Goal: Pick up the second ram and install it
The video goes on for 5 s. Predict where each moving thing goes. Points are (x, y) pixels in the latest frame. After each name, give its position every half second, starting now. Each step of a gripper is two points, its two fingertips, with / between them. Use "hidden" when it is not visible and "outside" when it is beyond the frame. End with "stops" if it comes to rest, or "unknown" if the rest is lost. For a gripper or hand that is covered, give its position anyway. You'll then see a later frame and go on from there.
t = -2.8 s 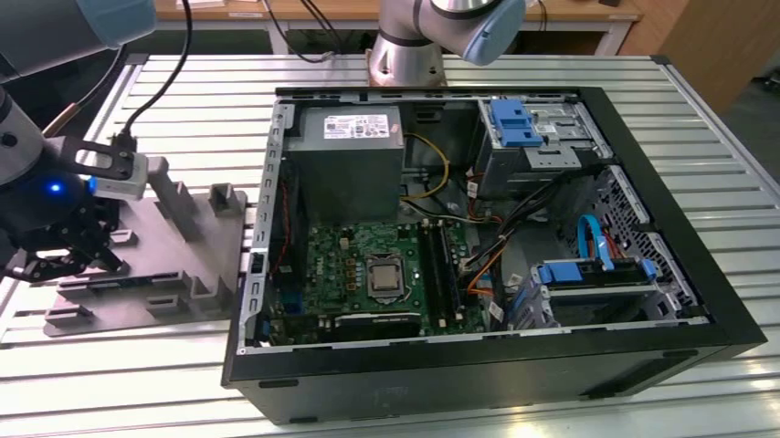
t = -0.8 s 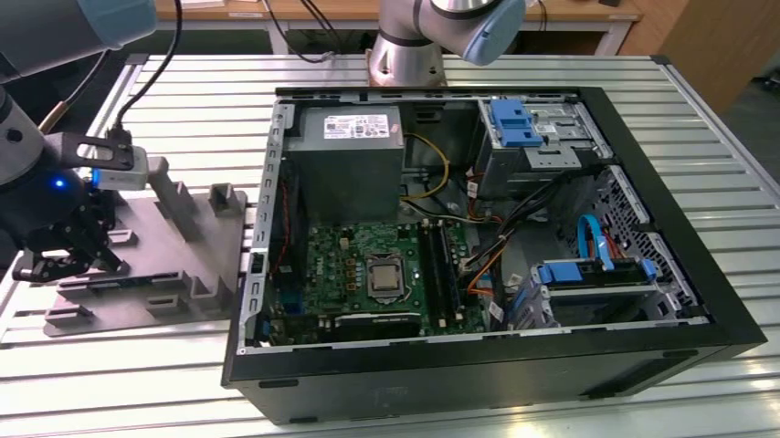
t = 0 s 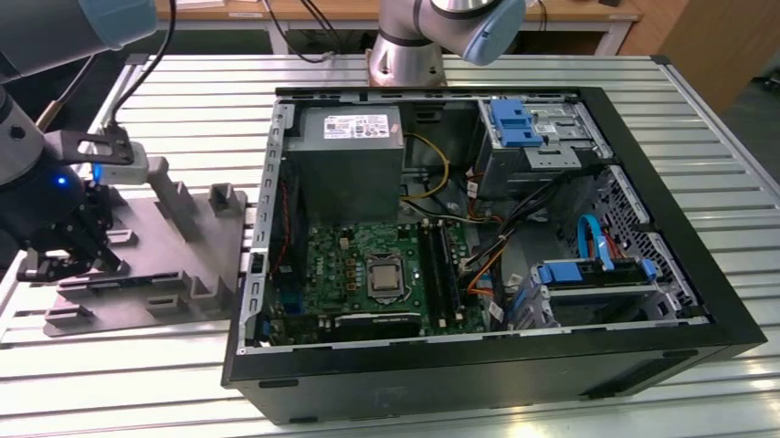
gripper: (114, 275)/(114, 275) (114, 275)/(114, 275) (114, 275)/(114, 275) (114, 275)/(114, 276) (114, 275)/(113, 276) (114, 275)/(113, 276) (115, 269)/(112, 282) (118, 269)/(113, 285) (121, 273)/(117, 288) (125, 277)/(121, 292) (128, 280)/(124, 295)

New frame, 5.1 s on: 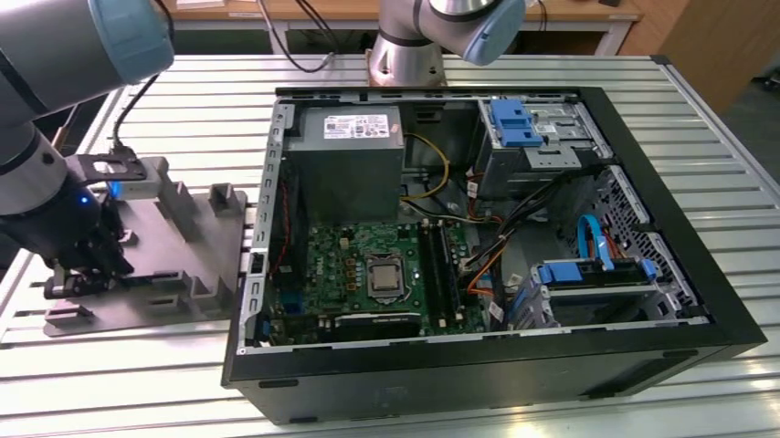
RAM stick: (121, 283) (121, 283) (121, 283) (121, 283) (121, 283) (121, 283) (120, 283) (117, 281) (114, 279) (110, 277) (106, 275)

